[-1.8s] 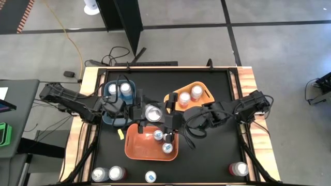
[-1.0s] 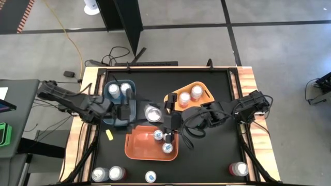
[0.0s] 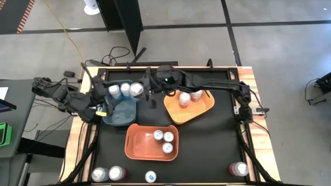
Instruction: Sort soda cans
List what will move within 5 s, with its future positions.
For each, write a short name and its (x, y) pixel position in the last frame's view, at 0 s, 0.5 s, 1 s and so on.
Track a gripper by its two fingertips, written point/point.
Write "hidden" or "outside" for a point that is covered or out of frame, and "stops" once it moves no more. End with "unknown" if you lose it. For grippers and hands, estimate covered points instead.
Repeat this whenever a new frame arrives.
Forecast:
blue and silver can: (137, 92) (125, 90) (125, 95) (126, 97) (127, 100) stops
left gripper: (118, 83)/(124, 99) (110, 80)/(116, 94) (108, 80)/(115, 93) (108, 80)/(115, 93) (108, 80)/(115, 93) (108, 80)/(115, 93) (109, 80)/(116, 93) (109, 80)/(116, 93) (110, 82)/(117, 96) (117, 92)/(121, 107) (125, 104)/(126, 121)
right gripper: (134, 85)/(136, 100) (122, 84)/(125, 98) (123, 89)/(125, 102) (124, 92)/(126, 104) (125, 94)/(127, 106) (126, 96)/(128, 107) (126, 96)/(128, 107) (125, 94)/(127, 108) (127, 92)/(129, 109) (136, 90)/(139, 108) (155, 96)/(155, 114)

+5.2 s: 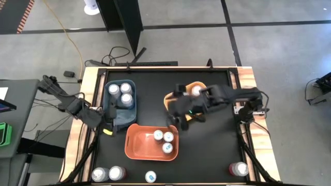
red and silver can: (117, 173) (117, 173) (117, 173) (117, 173) (117, 173) hidden hidden (116, 168) (153, 123) (170, 104) (172, 104)
left gripper: (128, 109)/(127, 127) (122, 144)/(114, 161) (119, 158)/(113, 176) (122, 165)/(117, 182) (123, 165)/(118, 182) (122, 166)/(118, 181) (121, 166)/(117, 180) (119, 163)/(114, 176) (154, 117)/(151, 130) (172, 98)/(169, 110) (174, 98)/(171, 110)
right gripper: (165, 100)/(164, 118) (182, 118)/(179, 136) (187, 127)/(183, 144) (189, 126)/(184, 141) (189, 126)/(185, 140) (190, 126)/(185, 140) (190, 126)/(185, 140) (190, 126)/(185, 140) (193, 130)/(188, 144) (198, 136)/(194, 151) (201, 139)/(197, 154)

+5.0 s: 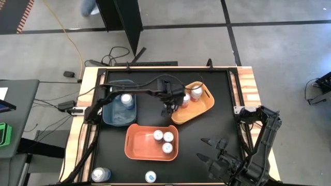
blue and silver can: (101, 175) (101, 175) (101, 175) (101, 175) (101, 175) (101, 175) hidden (102, 175) (103, 176) (106, 174) (114, 170)
left gripper: (174, 98)/(171, 110) (173, 97)/(171, 109) (172, 95)/(171, 109) (172, 94)/(171, 109) (158, 98)/(157, 115) (144, 102)/(143, 121) (116, 160)/(109, 178) (107, 166)/(99, 183) (107, 167)/(100, 183) (109, 166)/(103, 181) (115, 162)/(108, 174)
right gripper: (201, 139)/(197, 154) (201, 139)/(197, 154) (201, 139)/(197, 154) (201, 139)/(197, 154) (201, 139)/(196, 154) (201, 139)/(196, 153) (198, 135)/(194, 150) (197, 134)/(193, 148) (197, 133)/(193, 147) (196, 131)/(192, 145) (195, 128)/(190, 141)

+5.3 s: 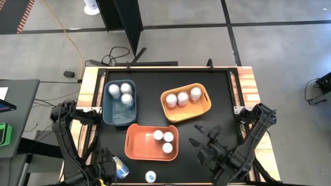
blue and silver can: (118, 167) (126, 163) (130, 161) (131, 159) (130, 158) (128, 145) (126, 132) (125, 121) (129, 121) (129, 128) (131, 130)
left gripper: (118, 160)/(111, 171) (126, 155)/(120, 167) (128, 154)/(124, 165) (129, 152)/(125, 164) (128, 151)/(125, 163) (126, 138)/(125, 150) (123, 126)/(124, 138) (121, 116)/(125, 128) (124, 116)/(128, 129) (125, 121)/(127, 135) (127, 124)/(129, 137)
right gripper: (194, 126)/(189, 139) (194, 126)/(189, 139) (195, 128)/(190, 141) (195, 128)/(190, 141) (194, 127)/(190, 141) (195, 127)/(190, 141) (195, 128)/(190, 141) (194, 126)/(189, 139) (170, 124)/(170, 141) (148, 125)/(154, 141) (140, 121)/(144, 138)

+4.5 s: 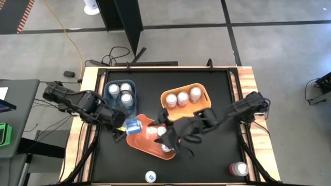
blue and silver can: (129, 128) (131, 130) (133, 131) (134, 132) (134, 134) (133, 135) (134, 131) (135, 128) (137, 130) (137, 132) (138, 133)
left gripper: (125, 121)/(127, 135) (127, 124)/(129, 137) (128, 124)/(130, 138) (128, 125)/(131, 139) (128, 126)/(131, 142) (127, 125)/(128, 140) (125, 119)/(122, 136) (127, 116)/(123, 137) (134, 119)/(131, 141) (138, 121)/(135, 143) (139, 123)/(137, 142)
right gripper: (148, 125)/(154, 141) (140, 121)/(144, 138) (137, 122)/(141, 139) (136, 123)/(140, 139) (136, 125)/(140, 141) (135, 127)/(140, 143) (137, 122)/(141, 139) (140, 118)/(144, 137) (143, 121)/(146, 140) (144, 123)/(147, 142) (145, 123)/(147, 143)

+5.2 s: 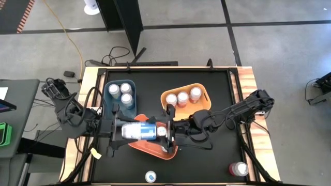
blue and silver can: (139, 131) (130, 116) (122, 105) (116, 102) (116, 100) (115, 101) stops
left gripper: (140, 121)/(138, 140) (129, 108)/(132, 125) (120, 98)/(123, 111) (114, 96)/(119, 107) (114, 95)/(119, 106) (113, 96)/(118, 106) (111, 97)/(117, 107) (110, 97)/(116, 107) (110, 97)/(117, 107) stops
right gripper: (145, 121)/(146, 141) (156, 115)/(157, 132) (171, 128)/(170, 144) (176, 133)/(179, 149) (178, 131)/(181, 147) stops

